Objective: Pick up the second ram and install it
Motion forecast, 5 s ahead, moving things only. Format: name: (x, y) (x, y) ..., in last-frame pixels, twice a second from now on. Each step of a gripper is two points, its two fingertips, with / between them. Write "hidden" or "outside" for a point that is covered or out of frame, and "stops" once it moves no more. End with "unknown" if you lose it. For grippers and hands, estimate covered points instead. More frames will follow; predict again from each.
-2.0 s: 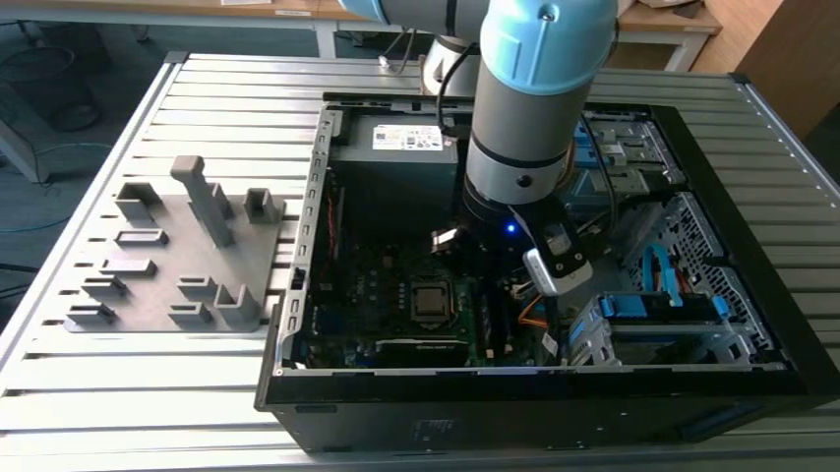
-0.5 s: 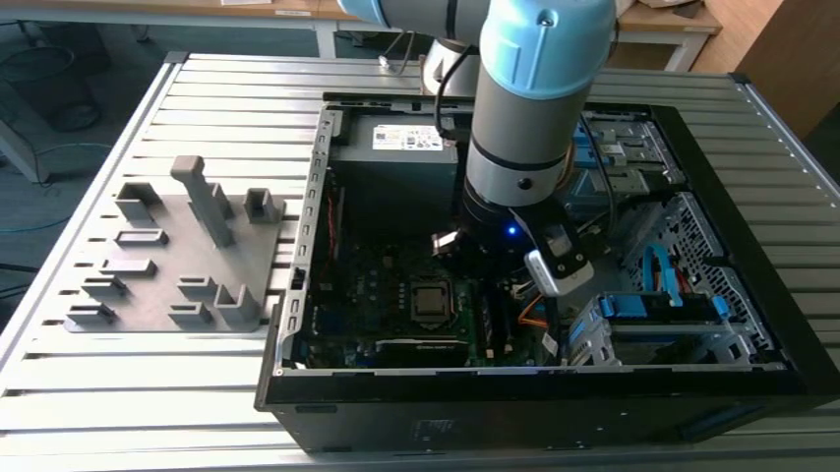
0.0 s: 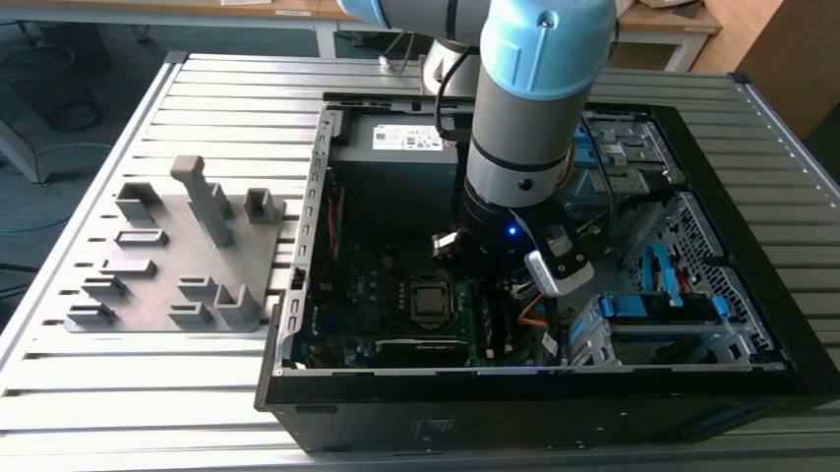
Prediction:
gripper: (485, 290)/(482, 290) (485, 291)/(482, 291) (484, 292)/(481, 292) (484, 293)/(481, 293) (484, 293)/(481, 293) (488, 290)/(479, 291) (491, 280)/(482, 280) (489, 272)/(488, 272) stops

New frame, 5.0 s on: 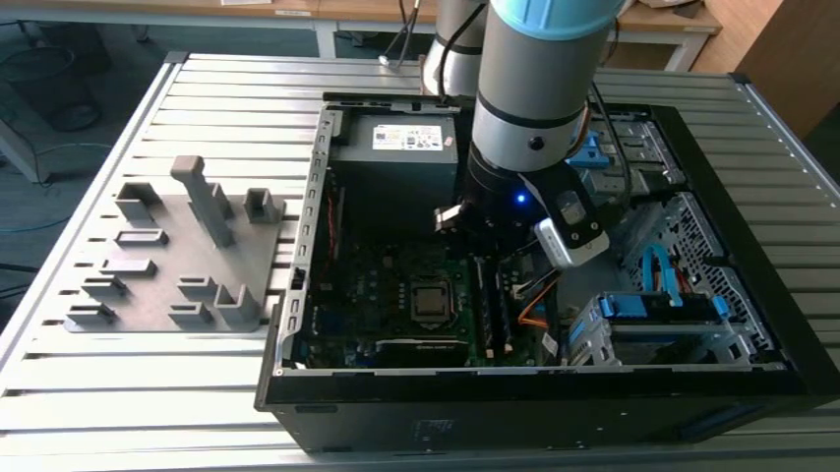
gripper: (489, 271)/(488, 271) (488, 267)/(488, 267) (485, 257)/(485, 257) (482, 251)/(482, 251) (480, 253)/(480, 253) (480, 256)/(479, 256) (481, 251)/(481, 251) (483, 253)/(482, 253) (485, 268)/(485, 268) (487, 285)/(487, 285) (487, 294)/(487, 294)

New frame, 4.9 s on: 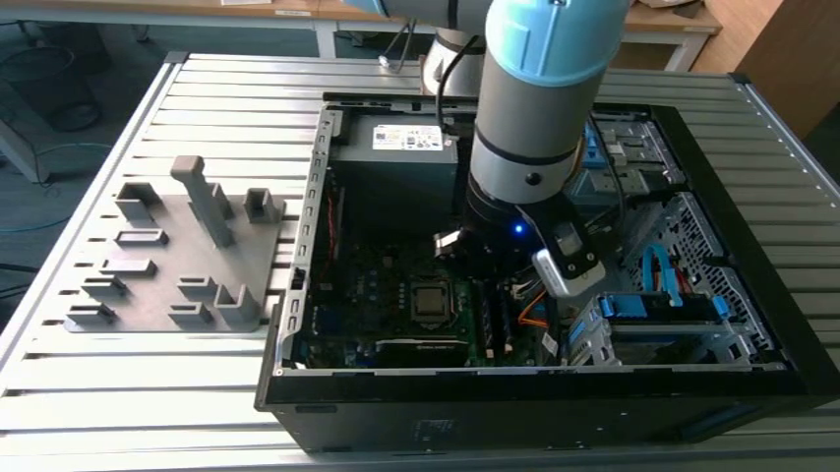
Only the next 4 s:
gripper: (487, 292)/(487, 292) (487, 297)/(487, 297) (486, 303)/(485, 303) (487, 298)/(487, 298) (488, 290)/(488, 290) (486, 276)/(486, 276) (487, 270)/(487, 270) (491, 259)/(491, 259) (492, 257)/(491, 257)

